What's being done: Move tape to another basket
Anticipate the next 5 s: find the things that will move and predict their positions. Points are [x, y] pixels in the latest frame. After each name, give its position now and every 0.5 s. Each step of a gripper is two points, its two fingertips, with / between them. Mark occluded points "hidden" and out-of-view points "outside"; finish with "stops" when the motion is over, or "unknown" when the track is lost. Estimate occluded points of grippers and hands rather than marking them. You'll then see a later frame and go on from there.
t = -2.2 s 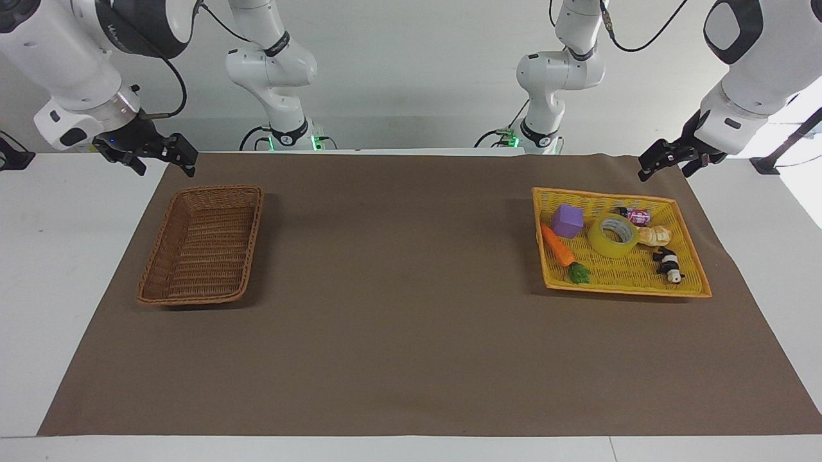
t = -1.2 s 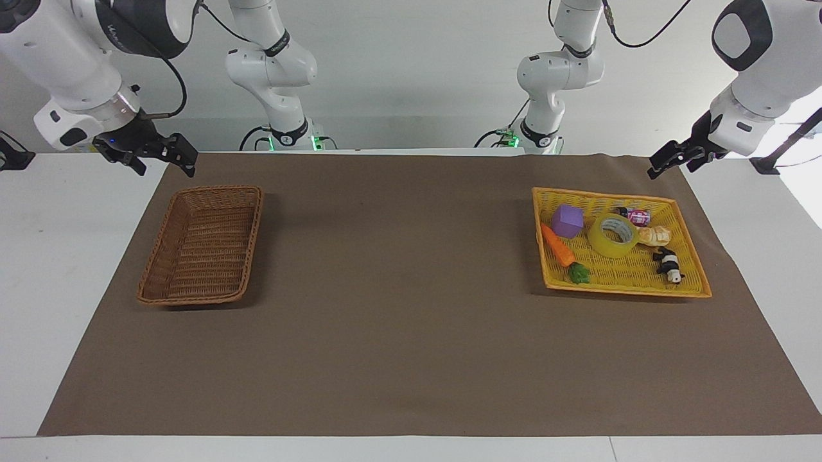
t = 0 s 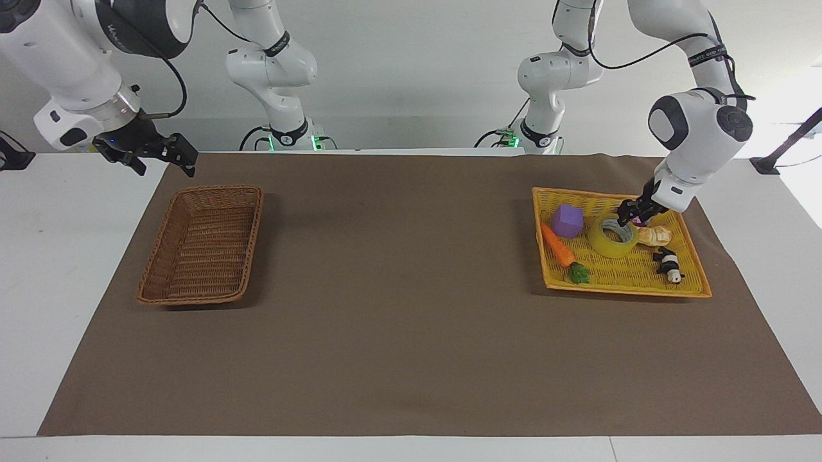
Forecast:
yellow tape roll: [613, 235] [613, 235] [613, 235] [613, 235] [613, 235] [613, 235] [610, 233] [609, 230] [586, 224] [502, 216] [461, 208]
right gripper: [620, 225]/[640, 223] [618, 226]/[638, 224] [618, 226]/[638, 225] [616, 227]/[637, 225] [615, 227]/[635, 225] [613, 229]/[632, 229] [611, 230]/[625, 233] [614, 228]/[623, 234] [593, 223]/[600, 230] [509, 214]/[515, 223] [467, 203]/[475, 214]

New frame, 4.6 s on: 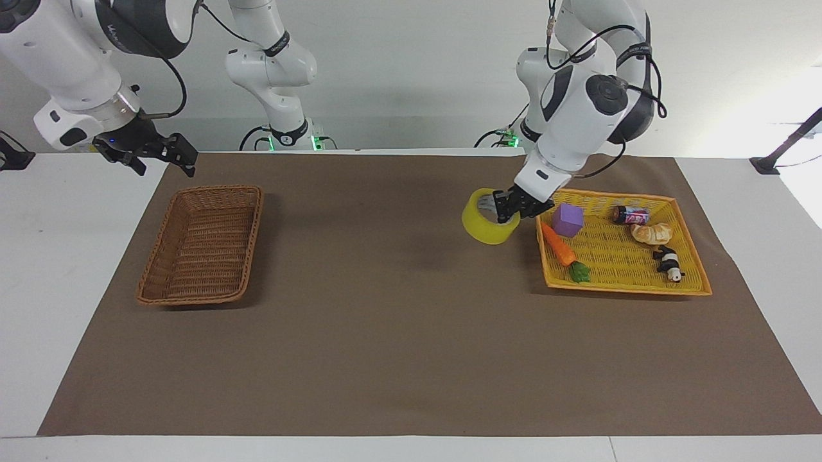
yellow tape roll: [491, 216] [455, 207] [455, 207] [455, 207] [455, 207] [455, 207] [455, 207] [455, 207] [454, 207] [446, 215] [399, 232]
left gripper: [141, 175]/[193, 176] [143, 175]/[194, 176] [217, 197]/[256, 187] [314, 217]/[342, 199] [409, 227]/[427, 208] [421, 226]/[439, 205] [428, 223]/[446, 203] [432, 219]/[450, 203] [432, 217]/[449, 205] [422, 221]/[440, 209] [376, 232]/[393, 221]
right gripper: [497, 212]/[503, 222] [461, 201]/[469, 212] [461, 201]/[469, 212] [461, 201]/[469, 212] [461, 201]/[469, 212] [461, 201]/[469, 212] [461, 201]/[469, 212] [461, 201]/[469, 212] [463, 203]/[476, 211] [500, 206]/[532, 207] [617, 197]/[658, 190]

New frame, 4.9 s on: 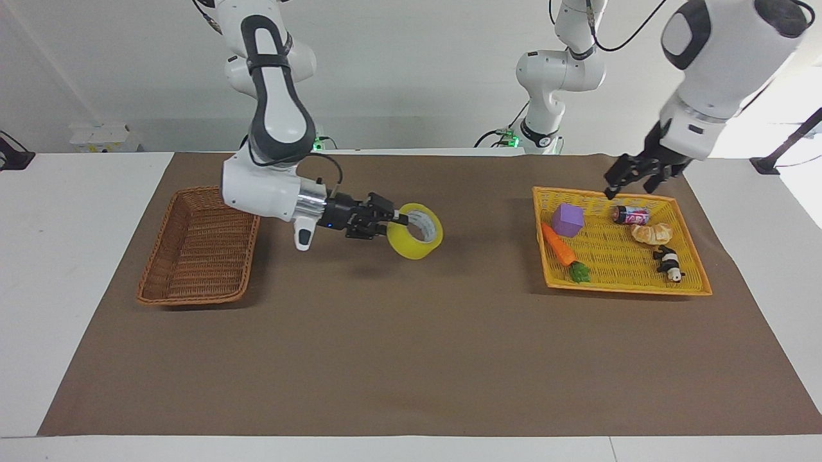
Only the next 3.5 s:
yellow tape roll: [415, 231] [276, 242] [218, 227] [210, 230] [209, 236] [206, 240] stops
left gripper: [392, 231]/[408, 219] [252, 238]/[266, 231] [195, 223]/[208, 214] [189, 228]/[202, 219] [186, 239]/[203, 223] [167, 240]/[195, 221] [136, 210]/[181, 198] [127, 180]/[176, 176]
right gripper: [608, 198]/[649, 191] [692, 191]/[732, 185] [644, 180]/[690, 178] [624, 172]/[673, 172] [623, 172]/[672, 173] [625, 175]/[674, 176] stops

